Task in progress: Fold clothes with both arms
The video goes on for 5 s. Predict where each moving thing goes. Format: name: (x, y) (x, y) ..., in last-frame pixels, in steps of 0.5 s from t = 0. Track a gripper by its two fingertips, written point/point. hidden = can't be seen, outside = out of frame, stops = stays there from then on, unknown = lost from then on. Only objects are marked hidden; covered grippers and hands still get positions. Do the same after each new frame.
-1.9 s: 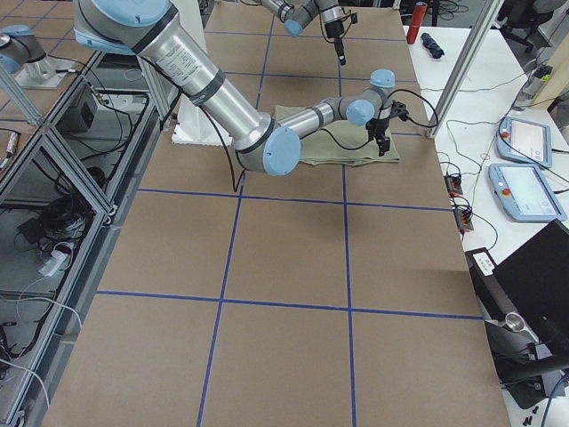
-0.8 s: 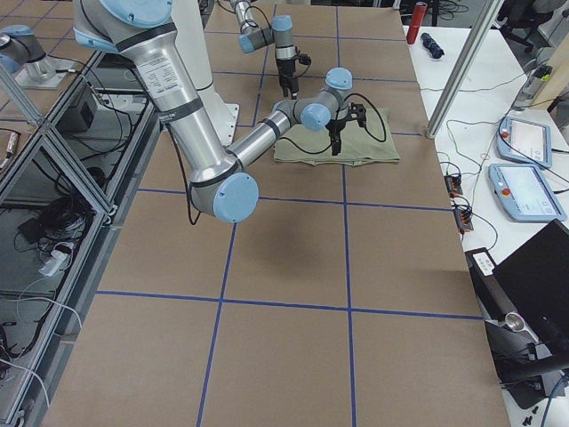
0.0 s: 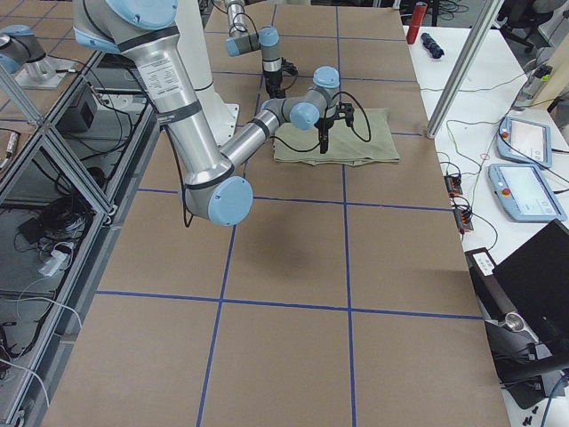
robot's right gripper: (321, 135)/(323, 153) (320, 136)/(322, 154) (320, 137)/(321, 154) (320, 137)/(321, 154) (320, 137)/(321, 155) (319, 137)/(321, 154) (307, 130)/(305, 147) (290, 132)/(281, 147) (284, 138)/(272, 151) (280, 142)/(268, 154) (280, 144)/(268, 156)

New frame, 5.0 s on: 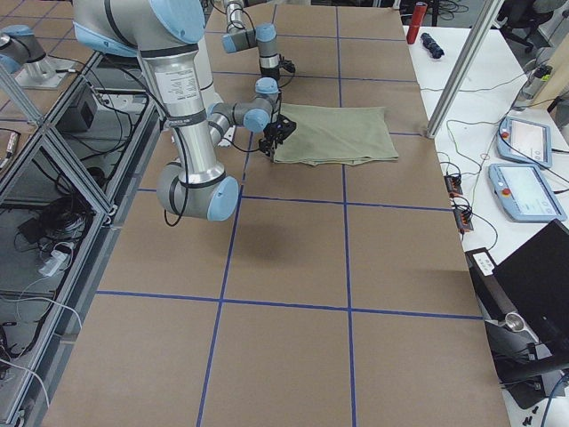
olive green garment: (334, 135) (332, 134) (330, 133) (328, 133) (319, 130) (310, 128) (312, 127) (318, 126) (322, 126) stops
robot's left gripper: (275, 108)/(276, 108) (276, 108)/(276, 108) (276, 108)/(276, 108) (268, 105)/(269, 105) (250, 90)/(250, 90) (251, 89)/(251, 90) (285, 86)/(286, 87) (306, 88)/(306, 88) (320, 93)/(320, 93) (339, 93)/(341, 95) (349, 79)/(357, 85)
robot's right gripper: (280, 144)/(268, 156) (278, 146)/(272, 152) (275, 145)/(275, 145) (274, 135)/(274, 136) (258, 125)/(257, 125) (265, 116)/(265, 117) (298, 115)/(298, 116) (321, 114)/(321, 115) (332, 121)/(331, 122) (344, 127)/(341, 131) (360, 120)/(348, 135)

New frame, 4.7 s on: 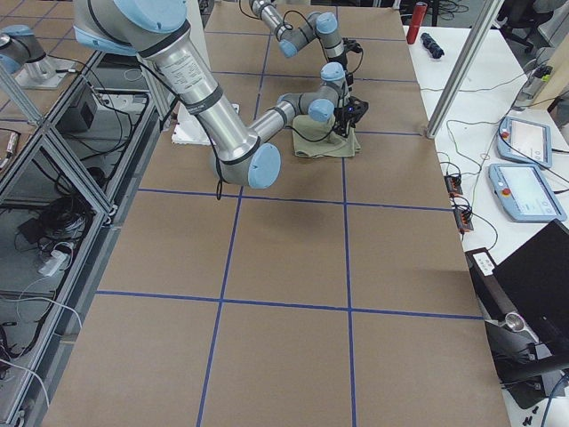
robot's left gripper: (345, 89)/(349, 91) (351, 73)/(359, 81) (356, 51)/(361, 59) (356, 44)/(360, 53) (355, 44)/(360, 53) (357, 42)/(361, 51) (362, 34)/(366, 43) (365, 15)/(366, 24) outside outside outside
robot's right gripper: (353, 128)/(346, 137) (356, 113)/(345, 129) (330, 112)/(325, 127) (325, 116)/(325, 129) (341, 120)/(342, 132) (355, 121)/(356, 133) (357, 110)/(360, 123) (364, 123)/(368, 139) (365, 166)/(372, 187) (339, 211)/(347, 237) (327, 229)/(332, 257)

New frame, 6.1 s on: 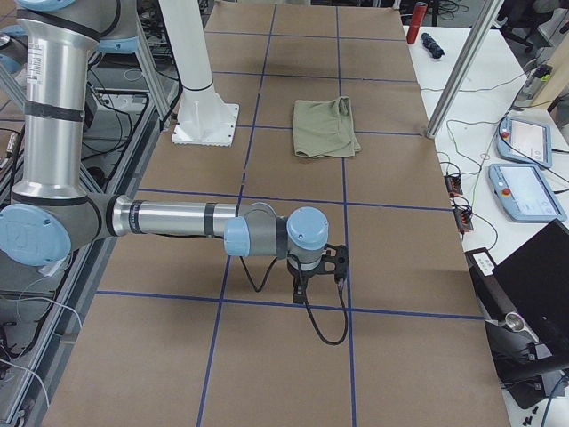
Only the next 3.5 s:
robot's right gripper: (302, 265)/(299, 296) (299, 265)/(295, 296) (297, 255)/(293, 286) (288, 274)/(287, 306) (285, 284)/(282, 317) (287, 284)/(284, 318) (295, 286)/(289, 319) (297, 285)/(290, 318)

